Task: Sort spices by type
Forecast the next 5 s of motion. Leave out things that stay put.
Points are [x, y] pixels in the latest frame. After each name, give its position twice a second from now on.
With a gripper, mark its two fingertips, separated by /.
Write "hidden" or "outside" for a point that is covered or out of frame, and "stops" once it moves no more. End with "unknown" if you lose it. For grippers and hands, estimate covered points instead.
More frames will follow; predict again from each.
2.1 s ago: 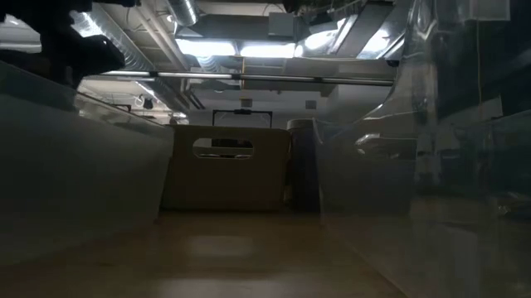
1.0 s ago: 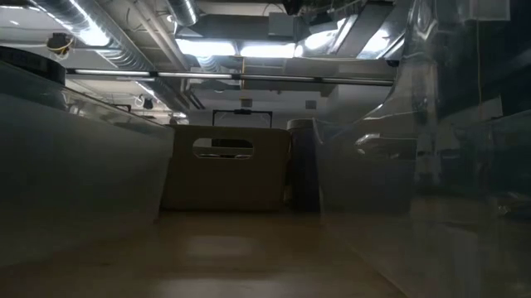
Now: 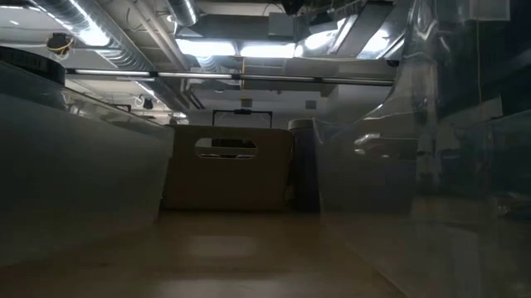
translucent plastic bin: [71, 166] [71, 166] [71, 166] [71, 166] [71, 166] [71, 166] [71, 166] [71, 166] [70, 165] [69, 159] [67, 149]

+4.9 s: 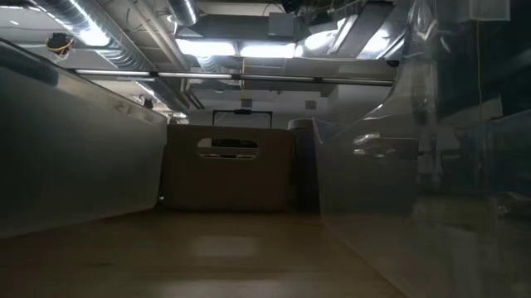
translucent plastic bin: [66, 147] [68, 157] [69, 166] stops
robot's left gripper: outside outside outside outside outside/[25, 40] [113, 10]/outside [108, 9]/outside [96, 53]/[102, 41] [90, 94]/[96, 86] [85, 118]/[91, 112] [84, 132]/[89, 127]

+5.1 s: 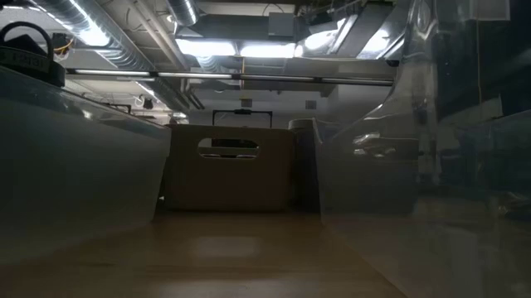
robot's left gripper: [83, 134]/[88, 129] [81, 136]/[87, 132] [81, 134]/[87, 127] [83, 126]/[87, 114] [86, 89]/[86, 68] [130, 6]/outside [181, 21]/outside [198, 53]/[202, 35] [197, 60]/[201, 46] [190, 70]/[194, 57] [190, 70]/[193, 58]
robot's right gripper: outside outside outside outside outside outside outside [287, 35]/[288, 36] [308, 89]/[322, 94] [301, 129]/[318, 132] [306, 144]/[323, 145]

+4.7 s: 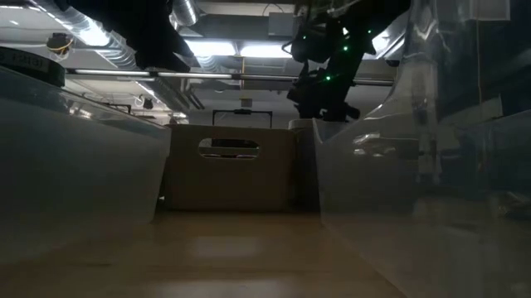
small clear spice bottle: hidden hidden hidden hidden [268, 130] [247, 110] [211, 78] [195, 66] [184, 59] [185, 60] [178, 52]
robot's left gripper: [190, 70]/[193, 57] [190, 71]/[193, 58] [189, 71]/[193, 58] [188, 73]/[191, 61] [188, 72]/[190, 61] [190, 70]/[190, 61] [191, 65]/[188, 52] [194, 65]/[188, 45] [212, 67]/[206, 46] [213, 72]/[209, 58] [209, 68]/[205, 54]
robot's right gripper: [301, 139]/[318, 141] [309, 147]/[325, 148] [310, 148]/[327, 149] [309, 158]/[321, 158] [283, 136]/[295, 140] [243, 80]/[250, 95] [226, 49]/[228, 66] [209, 25]/[211, 43] [204, 18]/[206, 37] [205, 20]/[207, 39] [201, 16]/[207, 40]

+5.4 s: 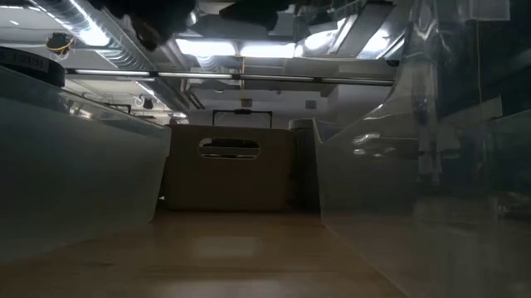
large spice jar with black lid: [22, 137] [22, 137] [22, 137] [22, 137] [22, 137] [22, 137] [22, 137] [22, 137] [31, 138] [40, 139] [50, 140]
small clear spice bottle: [154, 25] [105, 17] [55, 9] [15, 2] hidden hidden hidden hidden hidden hidden hidden
robot's left gripper: [189, 31]/[179, 10] outside outside outside outside [1, 47]/outside [12, 57]/outside [37, 62]/outside [70, 74]/[24, 18] [73, 85]/[29, 33] [59, 98]/outside
robot's right gripper: outside/[219, 10] outside outside outside outside outside outside/[138, 4] outside/[142, 6] outside outside outside

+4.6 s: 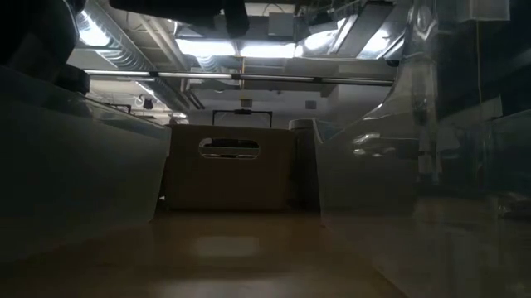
translucent plastic bin: [69, 166] [73, 165] [77, 164] [80, 163] stops
large spice jar with black lid: [41, 139] [52, 140] [63, 140] [70, 141] [72, 141] stops
robot's left gripper: [71, 85]/[23, 32] [56, 101]/outside [62, 122]/outside [72, 125]/outside [52, 103]/outside outside outside outside outside stops
robot's right gripper: outside outside/[101, 2] outside/[97, 4] outside/[97, 4] outside/[97, 2] outside outside outside/[466, 41] outside outside outside

